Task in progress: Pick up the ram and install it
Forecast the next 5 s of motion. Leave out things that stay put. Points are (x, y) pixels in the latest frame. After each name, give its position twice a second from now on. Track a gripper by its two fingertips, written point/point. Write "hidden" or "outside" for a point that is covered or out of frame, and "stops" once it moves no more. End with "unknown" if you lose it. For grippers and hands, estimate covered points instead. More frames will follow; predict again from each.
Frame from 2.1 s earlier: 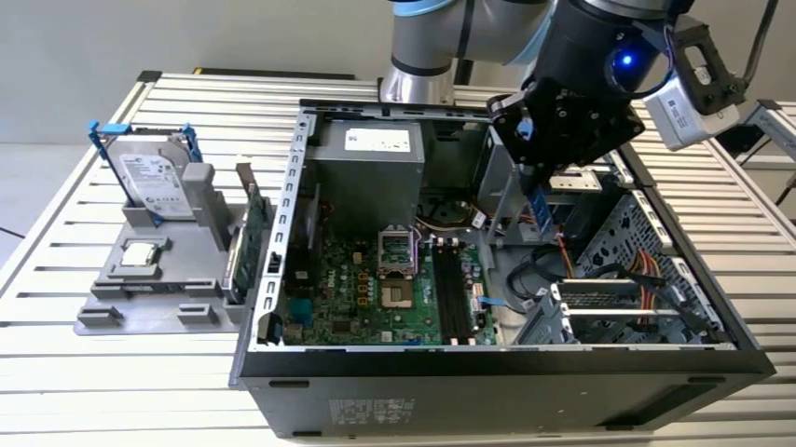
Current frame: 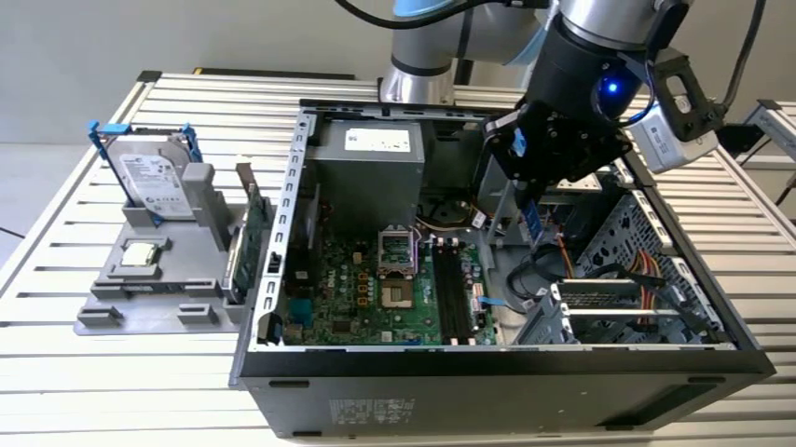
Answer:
blue RAM stick: (531, 220) (530, 221) (530, 222) (527, 226) (525, 231) (522, 235) (521, 236) (520, 238) (519, 240) (517, 244) (513, 247)
gripper: (524, 202)/(524, 202) (524, 202)/(524, 202) (523, 205)/(523, 205) (521, 208)/(521, 208) (518, 212)/(518, 212) (515, 217)/(515, 217) (514, 218)/(514, 218) (514, 219)/(514, 219) (513, 223)/(513, 223) (510, 227)/(510, 227) (506, 231)/(506, 231)

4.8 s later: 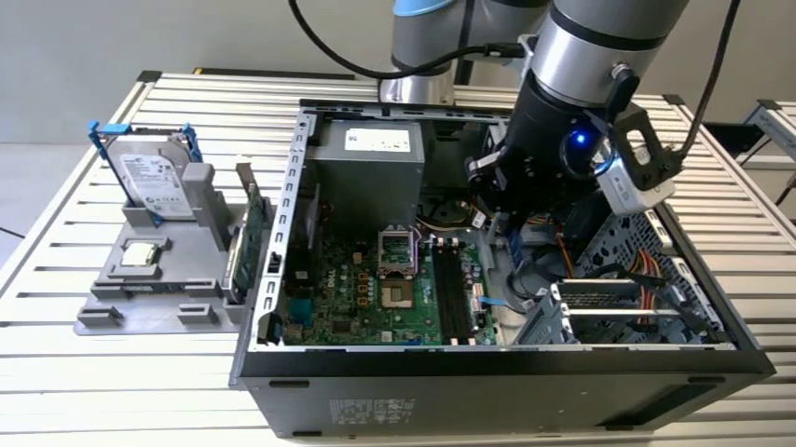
blue RAM stick: (515, 246) (511, 250) (507, 254) (504, 257) (501, 261) (497, 265) (493, 270) (491, 273) (489, 275) stops
gripper: (508, 230)/(508, 230) (504, 234)/(504, 234) (501, 237)/(501, 237) (498, 241)/(498, 241) (495, 245)/(495, 245) (492, 252)/(492, 252) (489, 258)/(489, 258) (486, 263)/(486, 263) (484, 267)/(484, 267) stops

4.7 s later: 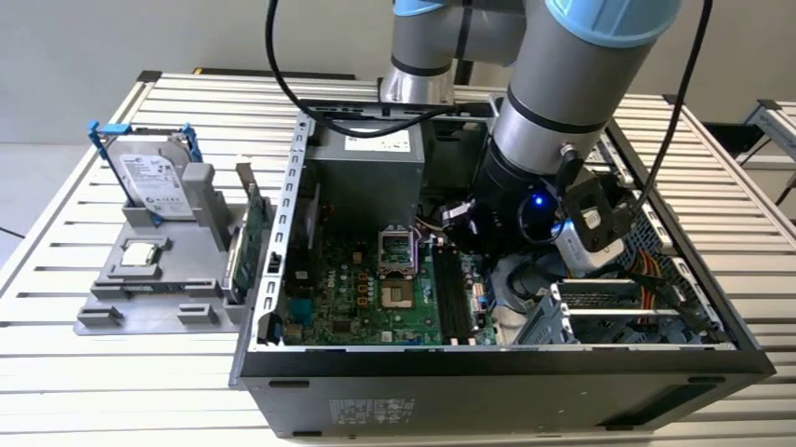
blue RAM stick: (486, 278) (485, 281) (483, 283) (481, 285) (480, 288) (478, 289) (477, 291) stops
gripper: (483, 268)/(483, 268) (482, 270)/(482, 270) (480, 274)/(480, 274) (478, 278)/(478, 278) (477, 281)/(477, 281) (475, 284)/(475, 284) (475, 286)/(475, 286) stops

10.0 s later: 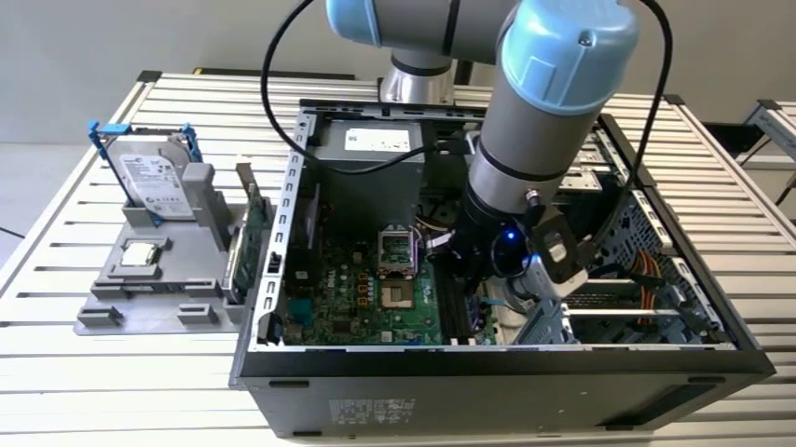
gripper: (467, 288)/(467, 288) (467, 289)/(467, 289) (466, 290)/(466, 290) (466, 291)/(466, 291) (466, 291)/(466, 291) (466, 291)/(466, 291) (466, 292)/(466, 292) (466, 293)/(466, 293) (466, 293)/(465, 293) (502, 288)/(433, 287) (502, 288)/(433, 287)

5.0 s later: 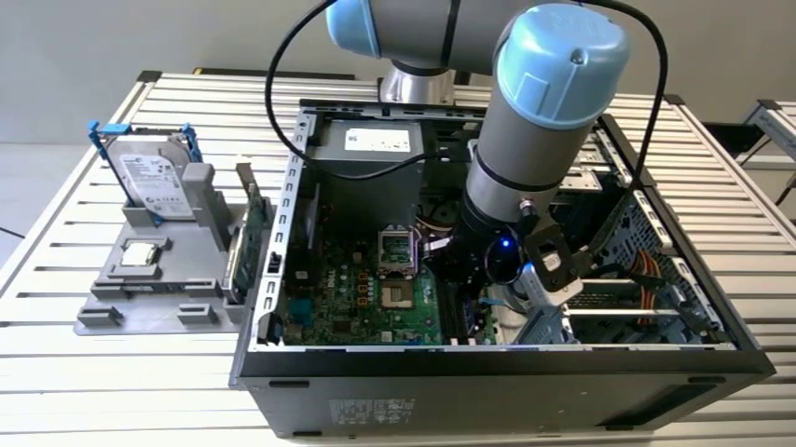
gripper: (502, 288)/(433, 287) (502, 289)/(433, 287) (502, 288)/(433, 286) (505, 281)/(435, 279) (510, 273)/(437, 271) (513, 266)/(439, 264) (513, 266)/(440, 264) (474, 272)/(474, 272) stops

